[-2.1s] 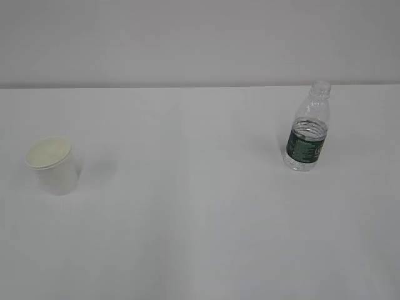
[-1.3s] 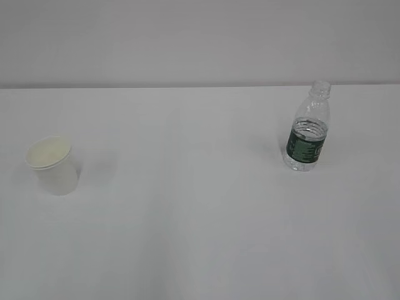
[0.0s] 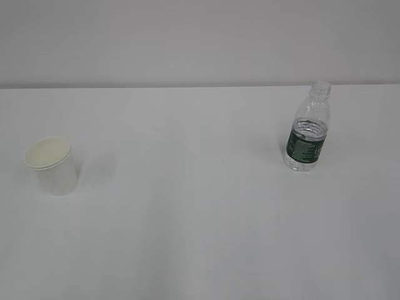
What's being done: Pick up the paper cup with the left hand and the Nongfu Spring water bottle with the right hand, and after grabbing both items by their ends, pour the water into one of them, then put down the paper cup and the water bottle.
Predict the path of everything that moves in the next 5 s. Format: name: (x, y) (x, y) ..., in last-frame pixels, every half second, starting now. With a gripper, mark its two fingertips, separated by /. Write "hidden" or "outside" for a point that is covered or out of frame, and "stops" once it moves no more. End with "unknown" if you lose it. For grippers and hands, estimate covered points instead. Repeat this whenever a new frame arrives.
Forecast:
robot's left gripper: outside outside outside outside outside outside/(8, 51) outside/(15, 90) outside/(15, 108) (0, 113)/(34, 115) (8, 111)/(41, 112) (2, 117)/(34, 117)
robot's right gripper: outside outside outside outside outside outside outside (393, 57)/outside (383, 71)/outside (358, 85)/(397, 83) (346, 118)/(384, 114)

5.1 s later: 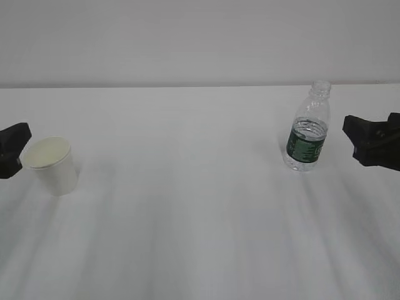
robot's left gripper: outside/(27, 127) outside/(16, 149) (11, 186)/(40, 189) (13, 186)/(42, 190) stops
robot's right gripper: (347, 124)/(385, 120) (346, 161)/(383, 157) (326, 186)/(360, 180) (317, 177)/(349, 173) (297, 168)/(333, 163) (292, 161)/(326, 155) (291, 151)/(325, 146) (288, 147)/(320, 143) (285, 145)/(316, 142) (286, 139)/(316, 137) (288, 137)/(317, 135)

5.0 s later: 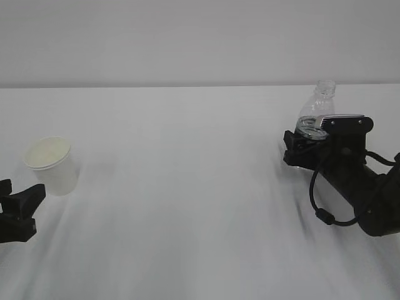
clear water bottle with green label: (312, 127) (315, 127) (316, 126) (316, 126) (309, 124) (310, 119) (314, 114) stops
robot's left gripper: (15, 186)/(41, 189) (15, 186)/(41, 189) (15, 186)/(41, 189) (15, 186)/(41, 189) (19, 187)/(44, 191) (19, 187)/(44, 191) (23, 184)/(49, 187) (26, 180)/(62, 185) (29, 178)/(64, 182) (38, 187)/(69, 189) (36, 178)/(68, 179)
robot's right gripper: (288, 137)/(317, 135) (290, 136)/(315, 134) (293, 136)/(313, 134) (293, 136)/(313, 134) (284, 138)/(304, 134) (291, 132)/(312, 126) (291, 129)/(312, 121) stops

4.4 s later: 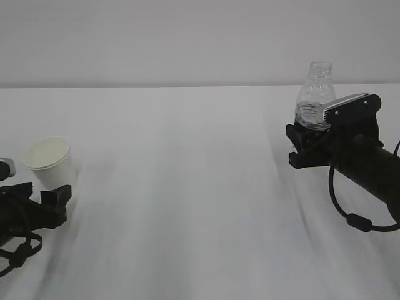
white paper cup: (53, 166) (55, 164) (57, 163) stops
robot's left gripper: (36, 188)/(68, 190) (36, 178)/(68, 179) (44, 175)/(76, 175) (46, 177)/(78, 178) (42, 174)/(80, 175) (36, 171)/(75, 169) (42, 173)/(80, 172) (47, 168)/(83, 166) (51, 162)/(84, 160) (52, 162)/(83, 160) (54, 161)/(81, 160)

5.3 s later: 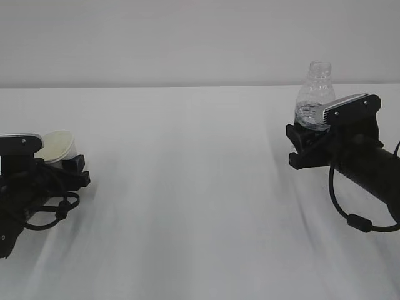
white paper cup: (60, 159) (71, 159) (107, 171) (130, 170) (153, 170) (176, 171) (200, 176) (210, 178) (215, 177) (222, 176) (229, 175)
clear water bottle with green label: (312, 114) (312, 114) (312, 114) (312, 114) (312, 115) (314, 117) (320, 124) (334, 122) (340, 121) (338, 123) (337, 125)
robot's left gripper: (57, 161)/(83, 160) (69, 161)/(93, 162) (110, 168)/(128, 176) (132, 168)/(148, 180) (152, 167)/(164, 182) (191, 167)/(200, 186) (215, 169)/(224, 189) (224, 176)/(233, 196) (235, 177)/(243, 199) (236, 170)/(245, 191) (235, 170)/(244, 191)
robot's right gripper: (289, 130)/(310, 122) (289, 130)/(310, 122) (289, 130)/(310, 122) (289, 130)/(310, 122) (289, 130)/(310, 122) (289, 132)/(310, 123) (297, 142)/(318, 132) (317, 134)/(340, 125) (325, 138)/(349, 129) (323, 136)/(347, 124) (321, 137)/(343, 123)

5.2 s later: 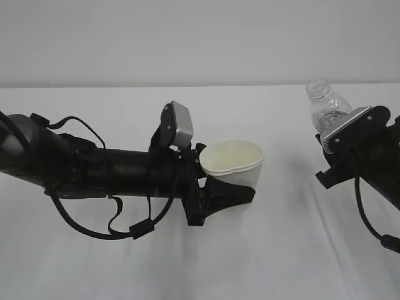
white paper cup: (232, 174) (246, 187) (248, 186) (250, 186) (253, 181) (256, 175) (257, 174) (259, 175) (260, 177) (260, 180) (261, 181)
clear water bottle with green label: (336, 126) (336, 121) (331, 124) (334, 114) (332, 118) (332, 120) (330, 122) (329, 125) (328, 128) (328, 130) (327, 132)
robot's left gripper: (243, 172)/(252, 193) (258, 186)/(266, 210) (260, 184)/(267, 208) (261, 186)/(268, 210) (267, 173)/(274, 196) (266, 180)/(273, 202) (271, 163)/(279, 185) (269, 177)/(276, 199) (272, 176)/(279, 199) (273, 179)/(279, 201) (273, 181)/(279, 204)
robot's right gripper: (321, 138)/(342, 122) (323, 130)/(343, 112) (318, 136)/(336, 116) (325, 122)/(342, 99) (324, 128)/(338, 104) (325, 129)/(336, 103) (324, 132)/(334, 106) (323, 135)/(332, 109) (324, 138)/(332, 112) stops

